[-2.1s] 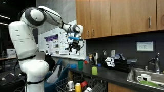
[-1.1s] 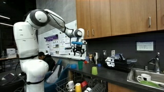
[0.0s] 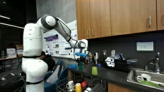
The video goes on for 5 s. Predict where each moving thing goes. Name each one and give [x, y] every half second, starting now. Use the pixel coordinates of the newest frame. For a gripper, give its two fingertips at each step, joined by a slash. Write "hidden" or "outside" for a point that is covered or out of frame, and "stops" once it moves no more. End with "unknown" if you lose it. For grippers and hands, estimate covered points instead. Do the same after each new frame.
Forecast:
gripper: [85, 68]/[79, 67] [86, 73]/[80, 72] [86, 74]/[80, 73] [85, 75]/[79, 73] [84, 76]/[78, 73] [85, 78]/[79, 75] [84, 79]/[78, 76] [83, 81]/[78, 79] [84, 83]/[79, 81] [85, 84]/[80, 81] [86, 84]/[81, 82]

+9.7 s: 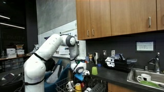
gripper: [85, 86]/[81, 83] [84, 86]/[79, 82] [83, 85]/[79, 82] [83, 85]/[79, 82] [85, 85]/[81, 83] [85, 85]/[80, 83] [84, 85]/[81, 83] [83, 85]/[81, 83] [83, 84]/[81, 83] [83, 84]/[81, 82] [78, 80]/[77, 80]

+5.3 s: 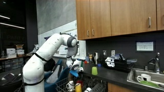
gripper: [75, 80]/[75, 79] [76, 80]/[75, 79] [80, 82]/[76, 80] [80, 83]/[75, 80] [80, 83]/[76, 80] [79, 82]/[74, 79] [78, 82]/[74, 79] [78, 82]/[74, 79] [78, 84]/[74, 81] stops

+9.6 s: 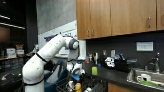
gripper: [80, 83]/[76, 80] [80, 83]/[76, 80] [80, 84]/[76, 80] [80, 84]/[76, 80] [79, 84]/[76, 80] [79, 84]/[76, 80] [79, 84]/[76, 80] [78, 84]/[76, 82] [77, 83]/[76, 81] [76, 79]/[76, 79] [76, 78]/[75, 78]

